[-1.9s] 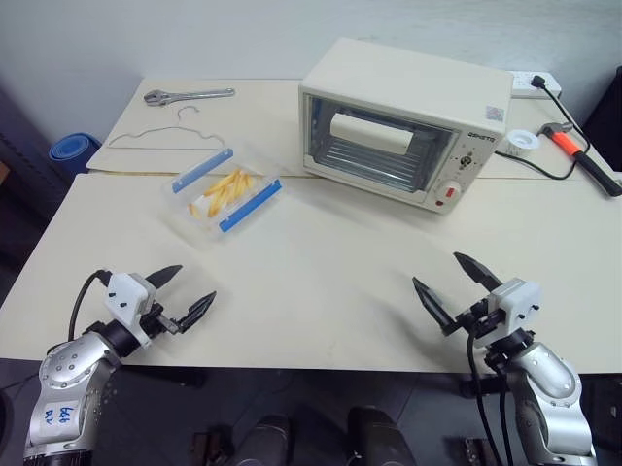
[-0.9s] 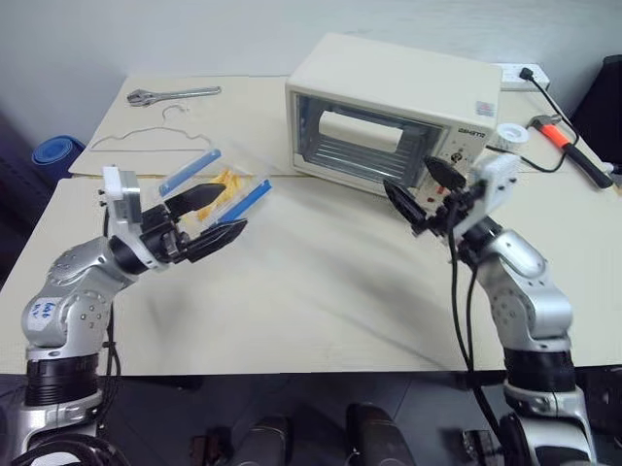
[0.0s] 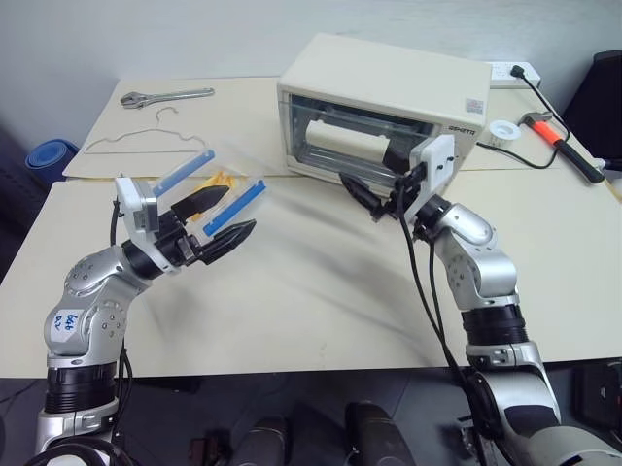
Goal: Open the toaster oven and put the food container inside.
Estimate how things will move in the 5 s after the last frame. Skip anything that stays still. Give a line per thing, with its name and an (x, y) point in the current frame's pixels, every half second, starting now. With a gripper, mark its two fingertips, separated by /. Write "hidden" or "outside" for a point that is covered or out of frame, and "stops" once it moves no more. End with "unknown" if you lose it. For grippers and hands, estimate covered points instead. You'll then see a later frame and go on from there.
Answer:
clear food container with blue clips: (204, 194) (202, 195) (208, 191) (214, 189) (210, 191) (224, 191) (219, 190) (215, 192) (204, 188) (195, 171) (243, 141)
glass toaster oven door with white handle: (356, 149) (335, 184) (340, 192) (339, 211) (336, 216) (343, 217) (341, 217) (338, 216) (343, 197) (342, 190) (342, 189)
left gripper: (229, 187)/(257, 220) (221, 136)/(237, 149) (284, 159)/(289, 165) (300, 199)/(302, 203) (273, 212)/(283, 224) (125, 249)/(161, 257) (169, 200)/(179, 206) (185, 200)/(188, 205) (173, 200)/(177, 204) (158, 183)/(162, 187) (198, 142)/(201, 147)
right gripper: (339, 173)/(379, 149) (325, 250)/(350, 214) (342, 272)/(367, 236) (384, 306)/(414, 273) (400, 291)/(434, 257) (390, 272)/(426, 228) (383, 276)/(414, 230) (372, 273)/(406, 230) (373, 270)/(408, 229) (381, 277)/(418, 238) (385, 282)/(422, 243)

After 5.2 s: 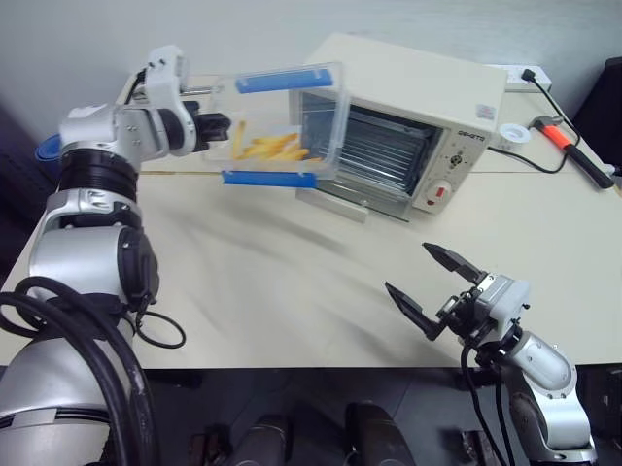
clear food container with blue clips: (278, 126) (344, 167) (340, 192) (341, 197) (344, 196) (350, 184) (353, 150) (350, 140) (351, 140) (360, 144) (359, 144)
glass toaster oven door with white handle: (343, 189) (336, 204) (338, 216) (338, 216) (339, 216) (340, 216) (332, 214) (327, 213) (327, 213) (333, 214) (347, 175)
left gripper: (228, 119)/(230, 125) (291, 145)/(293, 149) (296, 160)/(298, 165) (277, 199)/(279, 203) (261, 232)/(263, 236) (303, 197)/(305, 202) (311, 172)/(313, 176) (297, 165)/(301, 170) (265, 189)/(273, 206) (221, 216)/(239, 248) (213, 207)/(234, 239)
right gripper: (385, 282)/(423, 243) (389, 290)/(428, 254) (390, 292)/(431, 257) (379, 293)/(402, 272) (365, 285)/(369, 278) (351, 230)/(354, 226) (366, 185)/(370, 181) (375, 180)/(379, 177) (391, 209)/(394, 205) (381, 255)/(383, 251) (402, 215)/(406, 211)

